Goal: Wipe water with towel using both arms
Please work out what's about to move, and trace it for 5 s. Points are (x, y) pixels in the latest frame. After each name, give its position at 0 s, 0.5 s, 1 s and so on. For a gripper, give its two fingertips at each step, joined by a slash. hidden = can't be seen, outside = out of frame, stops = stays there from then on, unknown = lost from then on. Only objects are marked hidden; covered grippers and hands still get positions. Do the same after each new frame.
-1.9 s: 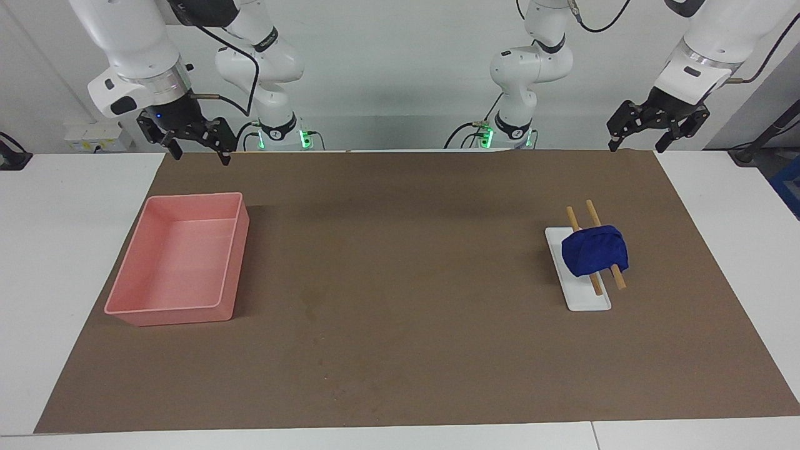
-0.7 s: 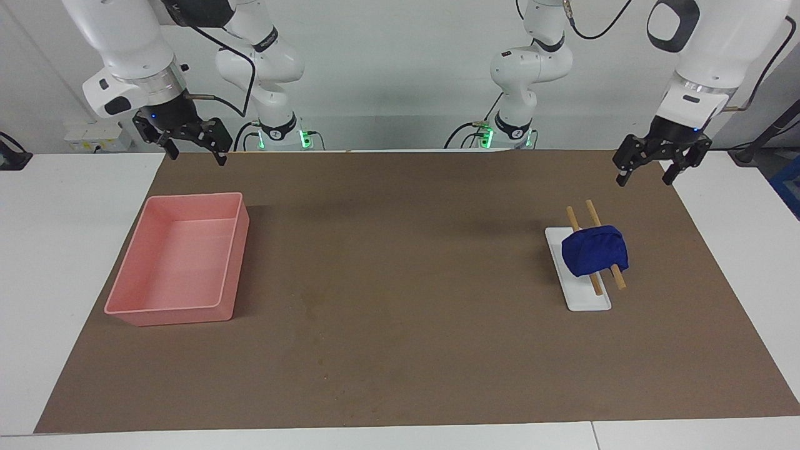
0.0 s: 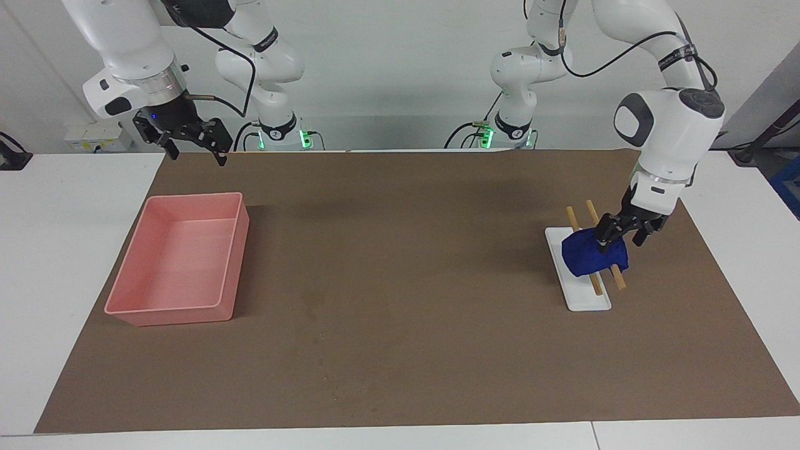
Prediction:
dark blue towel: (595, 250) (595, 251) (596, 251) (598, 233) (551, 226) (471, 225) (411, 209) (390, 199) (382, 195) (381, 194) (371, 202)
left gripper: (174, 159)/(221, 165) (174, 159)/(221, 165) (174, 159)/(221, 165) (172, 156)/(221, 162) (182, 155)/(231, 161) (254, 150)/(292, 163) (341, 168)/(366, 183) (374, 178)/(392, 189) (386, 184)/(399, 192) (383, 185)/(391, 191) (373, 194)/(380, 198)
right gripper: (600, 248)/(639, 244) (592, 247)/(621, 246) (601, 244)/(611, 244) (608, 222)/(613, 223) (566, 215)/(571, 216) (487, 213)/(493, 215) (428, 193)/(433, 197) (409, 176)/(414, 180) (399, 169)/(404, 174) (396, 169)/(402, 176) (412, 169)/(429, 190)

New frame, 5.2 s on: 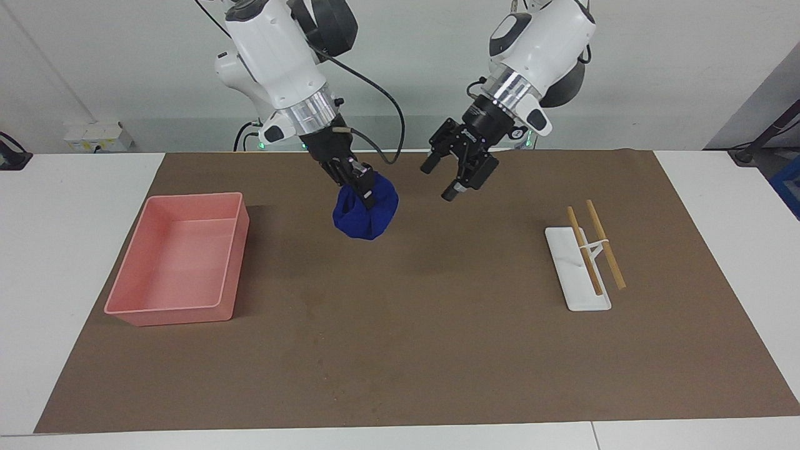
dark blue towel: (365, 207) (342, 245) (308, 305) (306, 308) (317, 285) (319, 268) (316, 263) (291, 245) (214, 208) (202, 216) (207, 222)
left gripper: (368, 200)/(374, 204) (343, 238)/(349, 242) (308, 297)/(314, 300) (306, 297)/(312, 298) (318, 275)/(324, 275) (320, 259)/(326, 259) (316, 253)/(321, 254) (288, 233)/(293, 235) (210, 197)/(217, 197) (203, 205)/(209, 205) (206, 213)/(214, 212)
right gripper: (424, 170)/(448, 199) (473, 178)/(503, 198) (548, 188)/(589, 191) (577, 174)/(622, 173) stops

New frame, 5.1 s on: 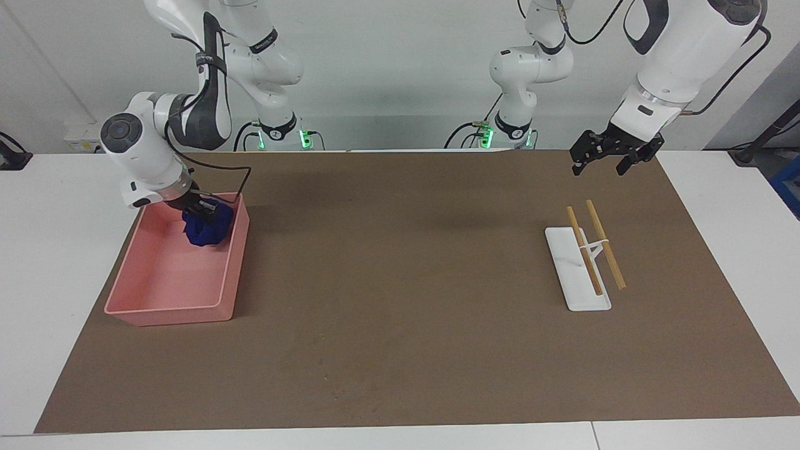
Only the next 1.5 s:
left gripper: (206, 214)/(215, 212) (175, 197)/(215, 205) (169, 170)/(217, 175) (178, 160)/(229, 164)

